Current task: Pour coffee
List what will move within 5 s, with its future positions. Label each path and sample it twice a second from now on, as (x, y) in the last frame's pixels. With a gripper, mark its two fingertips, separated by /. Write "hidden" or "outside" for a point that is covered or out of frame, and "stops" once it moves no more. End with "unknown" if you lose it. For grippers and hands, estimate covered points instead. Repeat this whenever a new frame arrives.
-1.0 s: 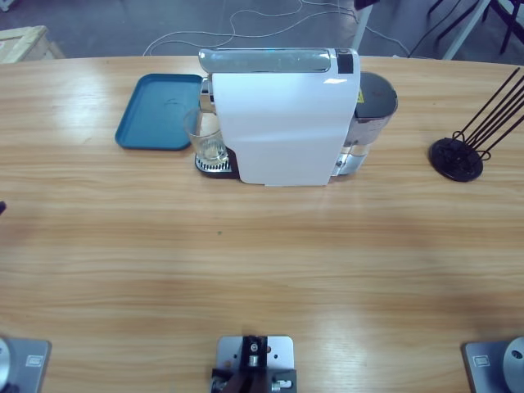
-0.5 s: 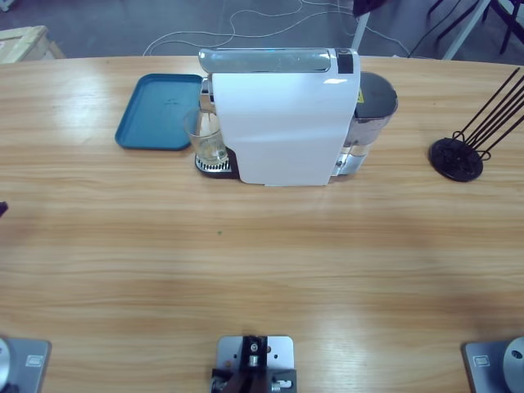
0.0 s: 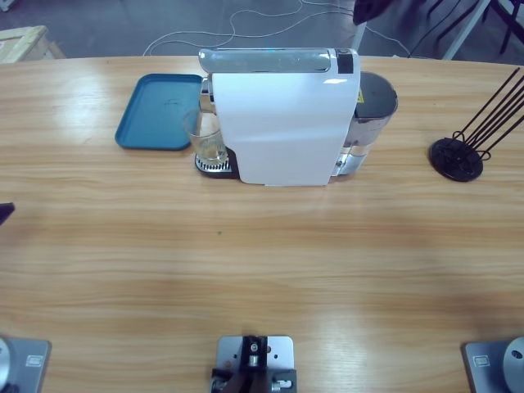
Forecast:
left gripper: (14, 205)/(0, 168) (16, 206)/(0, 168) (18, 206)/(0, 169) (20, 206)/(0, 168) (21, 206)/(0, 168) (23, 205)/(0, 168) (32, 199)/(6, 162) (79, 167)/(35, 133) (196, 144)/(156, 116) (223, 138)/(187, 113) (216, 135)/(187, 117)
right gripper: (355, 24)/(359, 21) (358, 28)/(361, 26) (361, 33)/(364, 30) (362, 37)/(366, 35) (363, 42)/(367, 40) (364, 47)/(368, 45) (388, 69)/(392, 66) (480, 156)/(486, 152) (449, 214)/(490, 170) (448, 210)/(489, 165) (448, 207)/(489, 162)

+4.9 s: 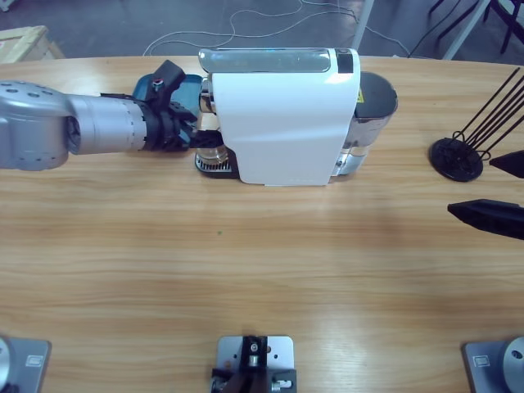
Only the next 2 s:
clear glass cup: (206, 138) (156, 128) (152, 122) (148, 117) (145, 112)
left gripper: (226, 138)/(198, 119) (175, 124)/(145, 110) (131, 137)/(100, 118) (87, 150)/(55, 126) (52, 160)/(19, 132)
right gripper: (448, 207)/(489, 162) (447, 205)/(489, 160) (450, 223)/(486, 172) (452, 241)/(484, 183) (454, 255)/(482, 192)

